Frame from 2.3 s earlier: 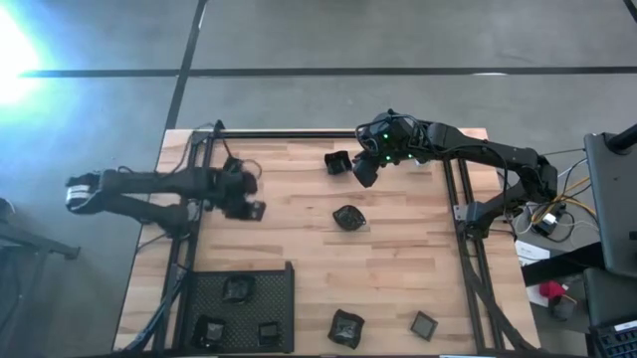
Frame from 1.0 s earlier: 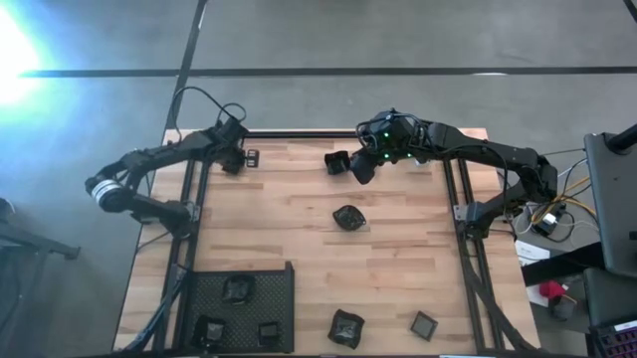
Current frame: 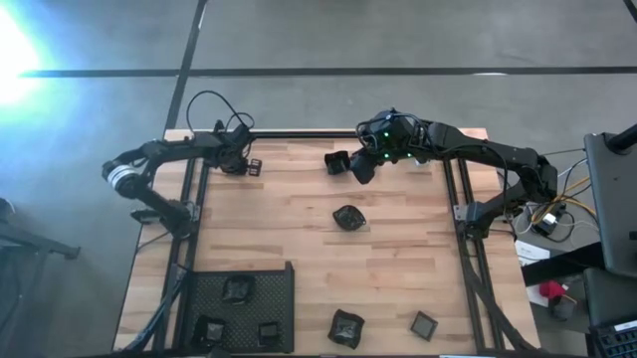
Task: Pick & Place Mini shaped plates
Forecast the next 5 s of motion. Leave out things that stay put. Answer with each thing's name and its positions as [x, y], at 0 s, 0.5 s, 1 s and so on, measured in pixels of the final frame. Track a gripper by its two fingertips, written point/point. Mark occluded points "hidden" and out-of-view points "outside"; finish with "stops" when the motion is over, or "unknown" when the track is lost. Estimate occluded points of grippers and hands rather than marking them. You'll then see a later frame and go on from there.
small black square plate: [233, 166] [228, 167] [224, 174] [223, 209] [231, 263] [244, 302] [259, 326] [265, 331] stops
robot's left gripper: [238, 170]/[241, 171] [238, 169]/[238, 169] [231, 173]/[231, 173] [242, 209]/[242, 209] [258, 257]/[258, 257] [261, 304]/[261, 304] [255, 330]/[255, 330] [260, 338]/[260, 338] [262, 340]/[262, 340] stops
robot's right gripper: [350, 158]/[352, 156] [350, 158]/[352, 156] [350, 158]/[352, 156] [348, 163]/[350, 160] [348, 163]/[350, 160] [347, 174]/[348, 171] [351, 195]/[350, 193] stops

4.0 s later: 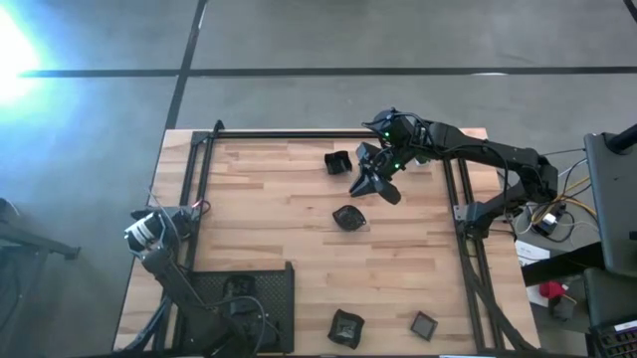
robot's left gripper: [262, 340]/[262, 340] [264, 339]/[264, 339] [266, 338]/[266, 338] [265, 339]/[265, 339] [265, 340]/[265, 340] [265, 339]/[265, 339] [265, 336]/[265, 336] [265, 334]/[265, 339] [262, 330]/[264, 335] [259, 284]/[262, 289] [254, 231]/[258, 233]

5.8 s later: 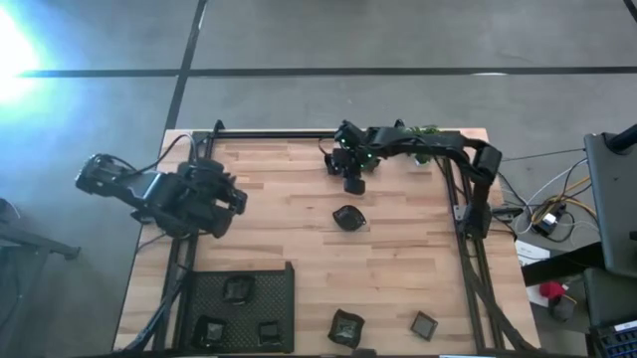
black wavy square dish: [337, 162] [337, 161] [337, 161] [337, 161] [334, 156] [330, 149] [316, 148] [302, 150] [300, 156] stops
robot's left gripper: [231, 174]/[236, 177] [229, 170]/[234, 172] [229, 169]/[233, 171] [229, 169]/[234, 171] [230, 169]/[235, 171] [230, 166]/[235, 168] [236, 158]/[241, 159] [267, 139]/[271, 140] [282, 144]/[285, 145] [290, 143]/[293, 145] [288, 150]/[291, 151]
robot's right gripper: [340, 177]/[340, 174] [345, 176]/[345, 173] [344, 169]/[343, 166] [344, 172]/[344, 169] [344, 172]/[344, 170] [339, 158]/[339, 158] [320, 154]/[320, 154] [314, 158]/[314, 158] [311, 165]/[311, 165] stops

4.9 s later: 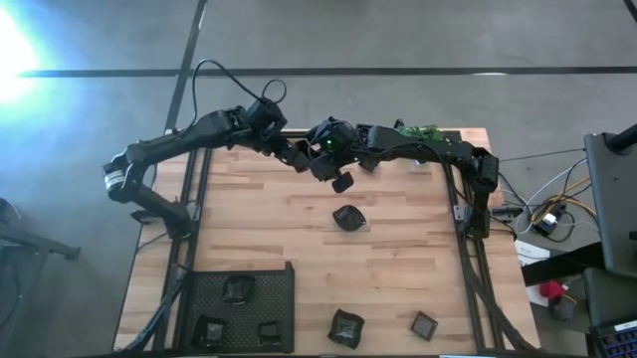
black wavy square dish: [301, 156] [301, 157] [299, 157] [293, 155] [270, 164] [247, 202] [231, 256] [215, 309] [210, 324] [208, 329] [208, 331]
robot's left gripper: [287, 148]/[291, 150] [289, 151]/[290, 151] [289, 151]/[289, 151] [286, 151]/[286, 151] [262, 152]/[262, 152] [234, 179]/[234, 179] [233, 234]/[233, 234] [223, 292]/[223, 292] [206, 312]/[206, 312] [211, 320]/[211, 320] [207, 319]/[207, 319]
robot's right gripper: [311, 165]/[311, 165] [311, 165]/[311, 165] [310, 161]/[310, 160] [311, 167]/[308, 161] [325, 165]/[324, 160] [323, 165]/[322, 162] [319, 176]/[319, 176] [318, 186]/[318, 186] [317, 186]/[317, 186] [316, 193]/[316, 193] [316, 192]/[316, 192]

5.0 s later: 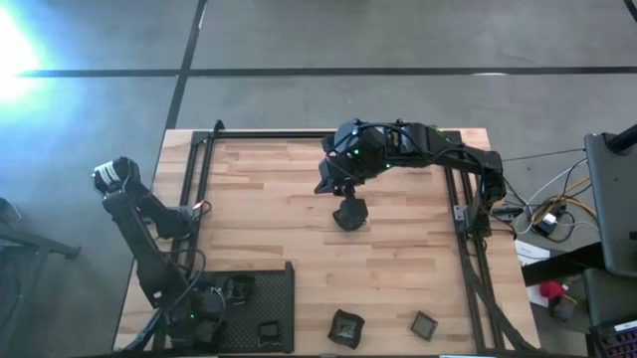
black leaf-shaped dish: [349, 218] [349, 218] [349, 218] [349, 218] [349, 218] [349, 218] [349, 218] [349, 218] [349, 218] [346, 216] [327, 204]
robot's left gripper: [207, 319]/[207, 319] [208, 318]/[208, 319] [204, 314]/[203, 318] [215, 295]/[215, 298] [234, 256]/[234, 259] [242, 236]/[243, 239] stops
robot's right gripper: [316, 192]/[316, 192] [316, 192]/[316, 192] [316, 192]/[316, 192] [331, 196]/[331, 196] [347, 200]/[347, 200] [350, 202]/[350, 202] [355, 208]/[357, 205] [357, 210]/[360, 206] [356, 213]/[359, 209] [357, 215]/[359, 213] [347, 205]/[347, 205]

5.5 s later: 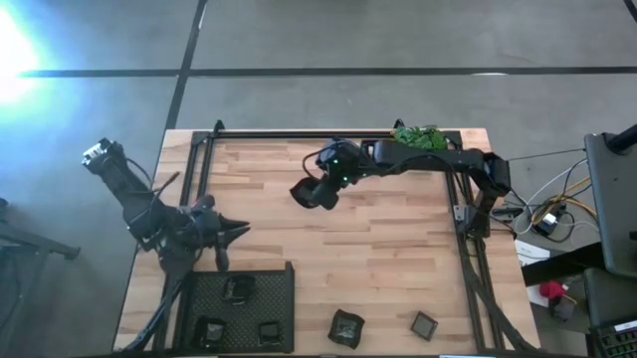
black leaf-shaped dish: [308, 193] [304, 192] [299, 200] [296, 206] [296, 206] [297, 207] [282, 218] [267, 234] [250, 263] [237, 283] [236, 286]
robot's left gripper: [249, 224]/[250, 228] [261, 201]/[263, 204] [280, 196]/[281, 199] [286, 194]/[288, 197] [287, 197]/[289, 199] [289, 199]/[289, 199] [286, 205]/[286, 205] [258, 226]/[258, 226] [240, 259]/[240, 259] [228, 277]/[228, 277] [228, 284]/[228, 284]
robot's right gripper: [318, 184]/[318, 184] [314, 183]/[314, 183] [308, 189]/[308, 189] [307, 195]/[307, 195] [307, 197]/[307, 197] [306, 197]/[306, 197] [305, 197]/[307, 191] [315, 195]/[317, 187] stops

